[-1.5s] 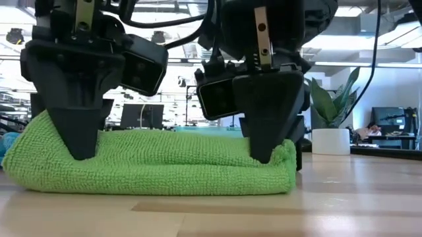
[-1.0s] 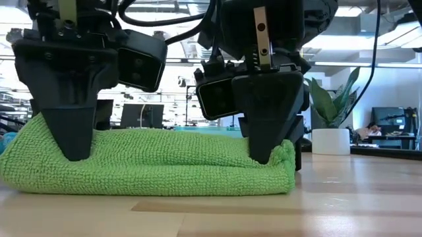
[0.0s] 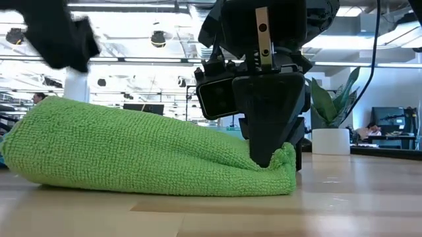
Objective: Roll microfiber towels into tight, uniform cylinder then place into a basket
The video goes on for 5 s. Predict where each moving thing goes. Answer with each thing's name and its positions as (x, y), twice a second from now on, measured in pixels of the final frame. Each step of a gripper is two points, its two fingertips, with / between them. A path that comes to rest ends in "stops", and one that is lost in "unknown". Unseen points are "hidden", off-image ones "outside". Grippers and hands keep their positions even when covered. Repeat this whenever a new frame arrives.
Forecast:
green microfiber towel: (144, 153) (150, 158) (156, 163) (159, 163) (161, 161) (163, 159) (163, 159) (161, 160) (159, 161) stops
robot's left gripper: (84, 71)/(70, 48) (91, 129)/(67, 120) (79, 179)/(67, 180) (70, 192)/(56, 196) (72, 192)/(60, 194) (85, 188)/(76, 189) (88, 187)/(81, 187) (90, 186)/(84, 186) (117, 115)/(111, 106) (155, 133)/(152, 128) (133, 182)/(134, 182)
robot's right gripper: (279, 197)/(279, 201) (274, 195)/(274, 199) (271, 192)/(272, 201) (261, 187)/(266, 215) (261, 140)/(265, 160) (243, 84)/(238, 95) (232, 103)/(222, 107) (227, 175)/(227, 175) (233, 192)/(233, 192) stops

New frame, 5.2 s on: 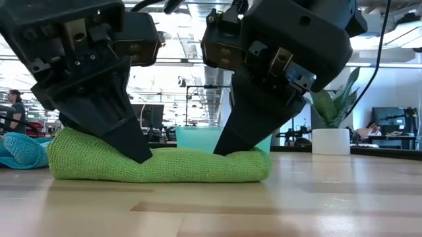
robot's left gripper: (121, 189)/(123, 190) (133, 149)/(131, 147) (114, 166)/(114, 170) (104, 141)/(103, 141) (117, 116)/(116, 114) (118, 130)/(120, 131) (117, 77)/(116, 71) (133, 92)/(130, 68) (135, 125)/(132, 103) (122, 176)/(120, 163) (116, 184)/(115, 180)
robot's right gripper: (230, 191)/(230, 191) (230, 191)/(230, 191) (230, 191)/(230, 191) (230, 191)/(229, 191) (229, 191)/(229, 190) (229, 191)/(229, 191) (229, 191)/(229, 190) (228, 190)/(227, 190) (226, 189)/(226, 189) (225, 189)/(225, 189) (220, 186)/(221, 186)

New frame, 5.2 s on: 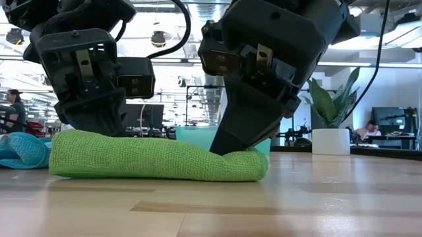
robot's left gripper: (114, 183)/(114, 183) (113, 184)/(113, 183) (113, 184)/(113, 184) (117, 176)/(113, 163) (133, 129)/(127, 108) (148, 122)/(143, 103) (137, 89)/(132, 72) (128, 135)/(122, 113) (132, 155)/(127, 133) (126, 176)/(123, 161) (127, 164)/(127, 163)
robot's right gripper: (218, 185)/(219, 185) (211, 169)/(214, 172) (220, 166)/(222, 168) (219, 166)/(220, 167) (217, 165)/(219, 167) (216, 164)/(218, 166) (216, 164)/(218, 166) (216, 164)/(218, 166) (216, 164)/(218, 166) (211, 162)/(215, 164) (204, 159)/(209, 162)

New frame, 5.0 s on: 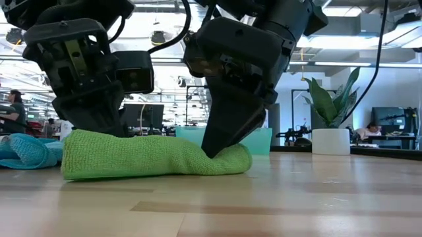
green microfiber towel: (153, 155) (162, 155) (159, 154) (157, 154) (155, 154) (153, 155) (154, 155) (154, 156) (170, 154) (179, 153) (182, 147)
robot's left gripper: (127, 164)/(127, 163) (126, 169)/(125, 168) (122, 172)/(122, 172) (113, 174)/(112, 174) (116, 174)/(115, 174) (117, 175)/(116, 175) (118, 174)/(117, 174) (127, 171)/(127, 170) (143, 148)/(143, 147) (143, 142)/(141, 141) (144, 138)/(144, 138)
robot's right gripper: (204, 159)/(209, 162) (229, 142)/(233, 152) (248, 119)/(246, 117) (228, 118)/(225, 120) (214, 128)/(204, 131) (210, 134)/(206, 139) (212, 186)/(209, 185) (217, 186)/(217, 186) (231, 161)/(230, 161) (232, 157)/(231, 157) (225, 149)/(224, 148)

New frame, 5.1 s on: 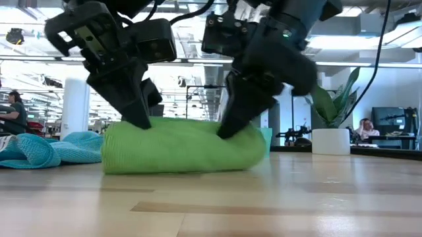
green microfiber towel: (183, 145) (191, 123) (190, 136) (188, 142) (186, 148) (185, 151) (186, 151) (186, 152) stops
robot's left gripper: (147, 131)/(147, 131) (172, 109)/(171, 109) (165, 117)/(165, 117) (153, 151)/(153, 151) (151, 153)/(151, 153) (152, 154)/(149, 153) (153, 132)/(148, 131) (175, 100)/(172, 98) (155, 153)/(156, 155) (152, 155)/(151, 157) (148, 135)/(148, 138)
robot's right gripper: (220, 139)/(220, 138) (214, 101)/(214, 101) (219, 126)/(219, 126) (218, 150)/(218, 149) (216, 152)/(217, 152) (217, 153)/(218, 153) (219, 154)/(220, 154) (221, 155)/(221, 155) stops

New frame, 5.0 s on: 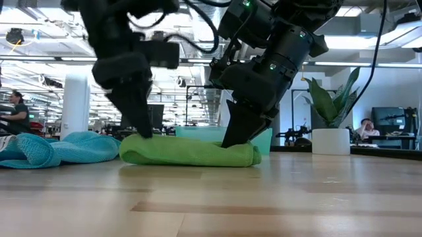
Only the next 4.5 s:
robot's left gripper: (148, 135)/(148, 138) (112, 77)/(113, 73) (142, 68)/(139, 50) (137, 119)/(143, 97) (146, 165)/(160, 145) (153, 161)/(161, 149) (156, 156)/(157, 154) (152, 159)/(153, 158) (151, 161)/(152, 159) (150, 162)/(151, 160)
robot's right gripper: (222, 156)/(223, 156) (222, 156)/(223, 156) (222, 156)/(223, 156) (222, 156)/(223, 156) (222, 156)/(223, 156) (221, 156)/(223, 156) (220, 155)/(224, 156) (227, 144)/(234, 147) (278, 117)/(278, 116) (266, 102)/(272, 117)

